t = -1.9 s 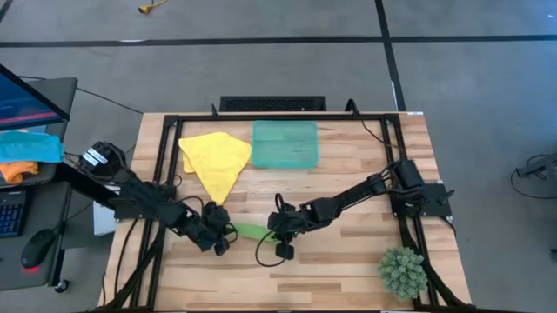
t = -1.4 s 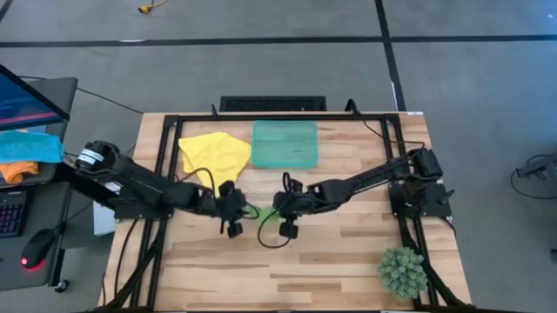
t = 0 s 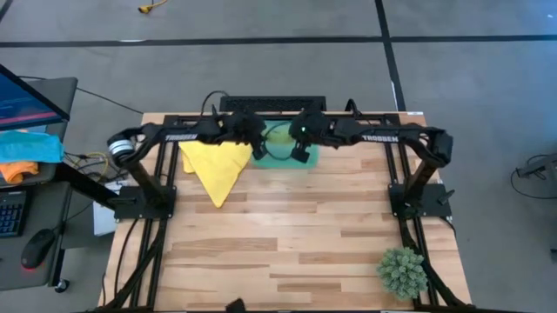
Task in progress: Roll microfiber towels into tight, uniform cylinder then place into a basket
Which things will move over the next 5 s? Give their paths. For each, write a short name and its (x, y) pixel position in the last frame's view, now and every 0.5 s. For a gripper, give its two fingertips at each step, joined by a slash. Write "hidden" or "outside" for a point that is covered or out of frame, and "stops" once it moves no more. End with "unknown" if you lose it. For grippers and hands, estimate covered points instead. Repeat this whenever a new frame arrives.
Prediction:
rolled green towel: (278, 136) (280, 141) (281, 157) (282, 162) (283, 163) (284, 163) stops
robot's left gripper: (268, 137)/(268, 138) (265, 141)/(266, 142) (263, 161)/(263, 162) (263, 162)/(263, 164) (259, 153)/(260, 159) (270, 146)/(270, 152) (267, 138)/(268, 144) (259, 142)/(259, 148) (256, 145)/(257, 151) (246, 143)/(247, 149) (238, 168)/(239, 173)
robot's right gripper: (295, 135)/(296, 134) (298, 140)/(299, 139) (299, 155)/(299, 154) (301, 159)/(302, 157) (304, 160)/(304, 159) (303, 165)/(304, 157) (302, 160)/(304, 149) (298, 157)/(301, 147) (303, 163)/(305, 155) (302, 157)/(305, 148) (314, 175)/(317, 167)

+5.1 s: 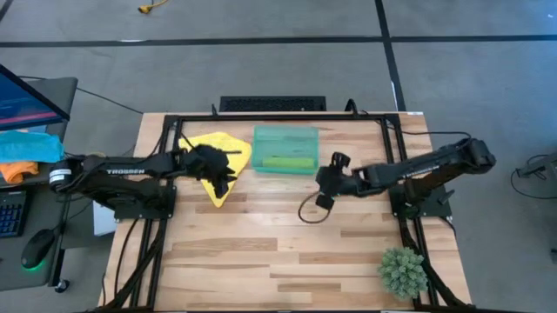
yellow microfiber towel: (216, 163) (216, 163) (216, 163) (217, 183) (218, 202) (219, 213) (219, 213) (220, 213) (222, 214) (227, 216) (227, 217)
robot's left gripper: (236, 173)/(238, 178) (230, 187)/(233, 192) (223, 187)/(227, 191) (222, 197)/(226, 202) (219, 233)/(221, 238) (208, 249)/(209, 254) (235, 223)/(235, 227) (244, 209)/(245, 211) (252, 207)/(252, 208) (259, 217)/(259, 217) (253, 219)/(253, 219)
robot's right gripper: (315, 180)/(319, 172) (309, 190)/(312, 182) (308, 205)/(312, 196) (307, 198)/(311, 190) (303, 193)/(307, 185) (297, 194)/(301, 186) (289, 198)/(292, 191) (290, 204)/(292, 196) (289, 201)/(292, 194) (289, 198)/(292, 191) (288, 205)/(290, 198)

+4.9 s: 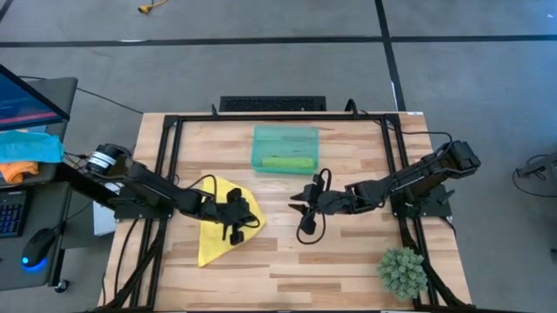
yellow microfiber towel: (226, 217) (230, 221) (234, 225) stops
robot's left gripper: (256, 220)/(256, 220) (249, 218)/(249, 218) (260, 231)/(260, 231) (265, 234)/(265, 234) (266, 233)/(266, 236) (260, 226)/(259, 235) (242, 245)/(241, 255) (225, 261)/(225, 272) (207, 276)/(206, 285) (195, 265)/(195, 273) (205, 267)/(205, 275)
robot's right gripper: (288, 205)/(290, 198) (284, 206)/(286, 198) (276, 220)/(276, 212) (273, 221)/(273, 212) (274, 221)/(274, 212) (276, 235)/(275, 227) (280, 253)/(277, 243) (276, 257)/(272, 243) (267, 256)/(263, 242) stops

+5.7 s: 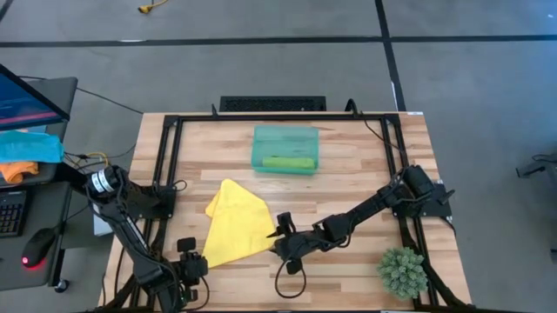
robot's left gripper: (204, 263)/(205, 271) (206, 265)/(206, 273) (206, 260)/(206, 268) (206, 259)/(206, 259) (209, 262)/(209, 262) (210, 261)/(210, 261) (209, 260)/(209, 260) (208, 260)/(208, 260) (207, 259)/(207, 259) (208, 258)/(208, 258) (208, 254)/(208, 254)
robot's right gripper: (270, 250)/(267, 237) (270, 250)/(267, 237) (270, 250)/(268, 237) (273, 250)/(270, 237) (273, 252)/(270, 240) (272, 248)/(270, 235) (274, 248)/(272, 235) (271, 250)/(269, 237) (273, 240)/(272, 229) (273, 238)/(273, 237) (276, 241)/(276, 241)

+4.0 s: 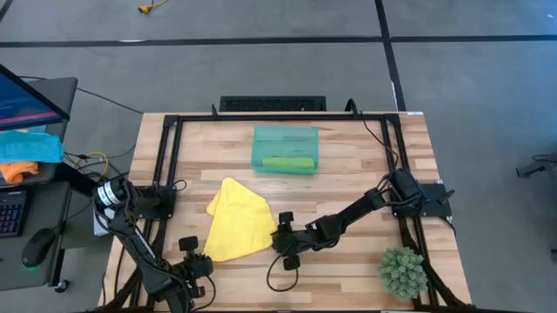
yellow microfiber towel: (238, 223) (241, 221) (245, 220) (254, 221) (260, 221) (258, 210) (256, 202) (255, 200) (256, 201) (293, 218) (307, 234)
robot's left gripper: (207, 259)/(207, 259) (208, 258)/(208, 258) (208, 254)/(208, 254) (207, 237)/(207, 237) (227, 221)/(227, 221) (229, 195)/(229, 195) (221, 178)/(221, 178) (219, 192)/(219, 192) (223, 164)/(223, 164) (222, 145)/(222, 145) (222, 176)/(222, 176)
robot's right gripper: (273, 240)/(272, 229) (273, 238)/(273, 237) (276, 241)/(276, 241) (281, 229)/(281, 228) (285, 203)/(285, 203) (292, 200)/(292, 200) (296, 198)/(296, 197) (306, 225)/(306, 225) (302, 212)/(302, 212) (316, 236)/(316, 236) (308, 216)/(308, 216)

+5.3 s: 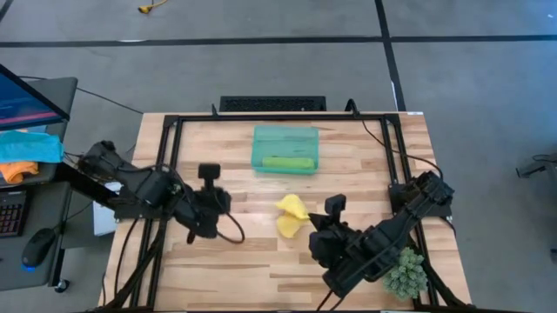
yellow microfiber towel: (293, 217) (294, 220) (295, 223) (291, 217) (287, 213) (286, 211) (282, 203) (278, 202) (278, 202) (272, 207) (264, 214)
robot's left gripper: (231, 197)/(231, 197) (243, 212)/(243, 216) (255, 208)/(255, 222) (260, 203)/(263, 215) (271, 190)/(275, 203) (272, 180)/(276, 192) (264, 184)/(267, 193) (249, 191)/(251, 200) (248, 199)/(249, 203) (238, 191)/(238, 191) (233, 189)/(233, 189)
robot's right gripper: (310, 215)/(310, 215) (311, 219)/(311, 219) (302, 197)/(302, 197) (293, 179)/(294, 178) (289, 180)/(289, 180) (288, 180)/(288, 179) (286, 183)/(286, 183) (291, 190)/(291, 189) (291, 189)/(291, 189) (302, 207)/(302, 206) (311, 223)/(311, 222)

